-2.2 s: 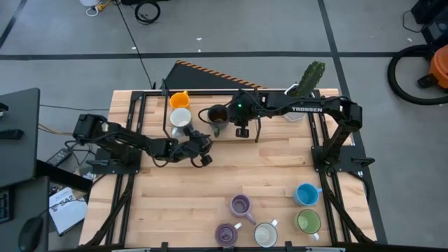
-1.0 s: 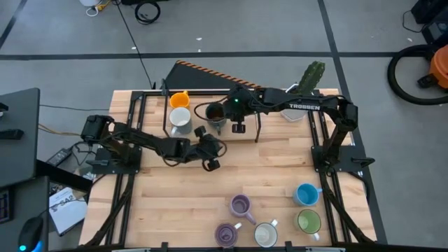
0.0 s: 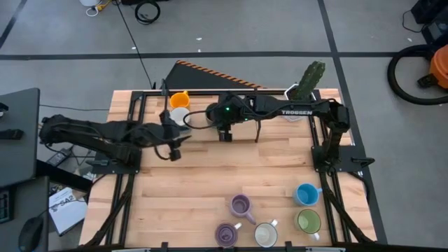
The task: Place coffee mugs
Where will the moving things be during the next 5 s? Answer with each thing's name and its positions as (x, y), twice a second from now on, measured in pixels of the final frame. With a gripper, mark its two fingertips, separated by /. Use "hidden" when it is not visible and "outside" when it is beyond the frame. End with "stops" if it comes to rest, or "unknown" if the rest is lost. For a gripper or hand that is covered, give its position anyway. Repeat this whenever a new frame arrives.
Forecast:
robot's left gripper: (191, 130)/(192, 136) (184, 131)/(185, 137) (184, 131)/(186, 137) (184, 131)/(186, 137) (184, 132)/(186, 138) (184, 132)/(186, 138) (185, 139)/(186, 145) (187, 145)/(187, 151) (188, 164)/(187, 170) stops
robot's right gripper: (211, 125)/(211, 120) (209, 124)/(210, 116) (216, 125)/(216, 118) (219, 123)/(218, 118) (224, 136)/(222, 130) (229, 130)/(229, 124) (232, 113)/(232, 107) (229, 102)/(230, 96) (228, 110)/(229, 104) (229, 116)/(230, 110) (226, 120)/(227, 115)

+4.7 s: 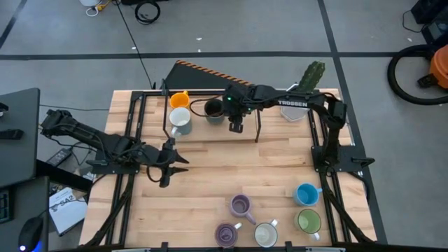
dark gray mug: (215, 111) (212, 111) (212, 110) (212, 110) (212, 110) (212, 110) (212, 110) (211, 110) (207, 109) (204, 105) (203, 102)
robot's left gripper: (189, 164)/(188, 170) (190, 161)/(189, 167) (191, 131)/(193, 136) (201, 114)/(202, 120) (203, 109)/(204, 114) (208, 110)/(208, 116) (207, 114)/(207, 119) (207, 116)/(207, 121) (207, 117)/(207, 119) (210, 115)/(210, 116) (208, 104)/(209, 105)
robot's right gripper: (228, 119)/(229, 114) (223, 120)/(224, 115) (230, 112)/(231, 106) (241, 108)/(243, 103) (242, 111)/(244, 105) (242, 113)/(243, 106) stops

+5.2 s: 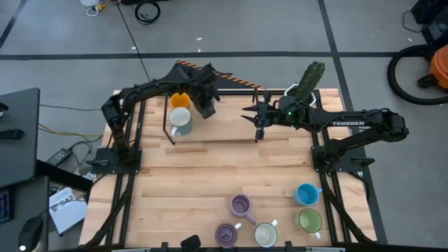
robot's left gripper: (208, 105)/(208, 107) (205, 105)/(206, 106) (206, 105)/(207, 106) (206, 106)/(207, 107) (206, 106)/(207, 108) (205, 105)/(208, 110) (213, 98)/(215, 106) (214, 132)/(214, 140) (211, 167)/(210, 176) (207, 175)/(206, 184) (207, 174)/(206, 183)
robot's right gripper: (241, 116)/(242, 110) (241, 116)/(242, 110) (241, 116)/(242, 110) (241, 116)/(242, 110) (241, 116)/(242, 110) (241, 116)/(242, 110) (242, 119)/(243, 113) (246, 132)/(246, 126) (261, 157)/(262, 151) (285, 183)/(288, 178) (298, 200)/(305, 192)

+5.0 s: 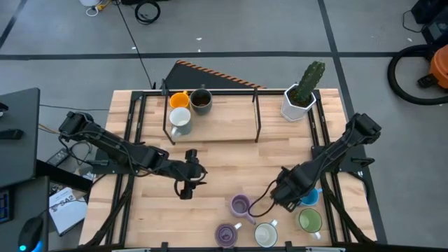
bright blue mug: (307, 195) (306, 194) hidden hidden (257, 173) (246, 148) (235, 123) (228, 110) (226, 104) stops
robot's left gripper: (207, 174)/(206, 183) (209, 169)/(209, 178) (213, 161)/(212, 170) (210, 158)/(209, 167) (212, 148)/(212, 156) (204, 134)/(205, 143) (195, 130)/(197, 138) (193, 130)/(195, 138) (192, 124)/(195, 132) stops
robot's right gripper: (298, 200)/(305, 192) (294, 196)/(299, 191) (293, 194)/(293, 193) (281, 192)/(281, 190) (253, 194)/(253, 193) (238, 162)/(237, 160) (233, 127)/(232, 126) (232, 118)/(232, 117) (232, 110)/(232, 108) stops

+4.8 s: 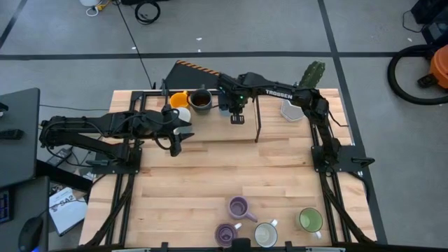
robot's left gripper: (192, 125)/(194, 133) (192, 125)/(194, 133) (191, 126)/(194, 134) (194, 121)/(196, 129) (191, 115)/(194, 123) (190, 116)/(193, 124) (191, 117)/(193, 125) (190, 117)/(193, 125) (190, 117)/(193, 125) (190, 120)/(192, 128) (188, 121)/(191, 129)
robot's right gripper: (231, 112)/(231, 110) (229, 111)/(229, 109) (226, 113)/(226, 108) (224, 112)/(224, 105) (233, 114)/(232, 104) (239, 103)/(238, 93) (238, 107)/(239, 98) (232, 112)/(234, 104) (231, 114)/(233, 106) (237, 124)/(238, 115) (234, 155)/(235, 144)

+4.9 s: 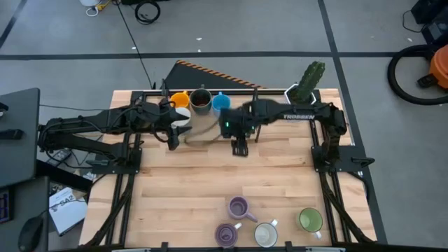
lavender mug: (240, 209) (240, 209) (239, 209) (240, 208) (241, 207) (239, 199) (231, 183) (225, 159) (227, 137) (225, 133) (223, 131)
robot's left gripper: (190, 119)/(192, 127) (188, 137)/(189, 145) (191, 144)/(191, 153) (190, 140)/(190, 149) (189, 138)/(190, 147) (189, 133)/(190, 143) (190, 138)/(190, 147) (193, 149)/(193, 158) (194, 148)/(195, 157) (197, 144)/(197, 153) (188, 127)/(190, 136)
robot's right gripper: (233, 147)/(234, 137) (241, 177)/(241, 165) (235, 203)/(235, 192) (237, 204)/(234, 194) (236, 201)/(234, 192) (234, 187)/(233, 183) (231, 170)/(231, 168) (225, 144)/(225, 142) (231, 124)/(232, 122) (226, 123)/(227, 121) (226, 122)/(227, 120)

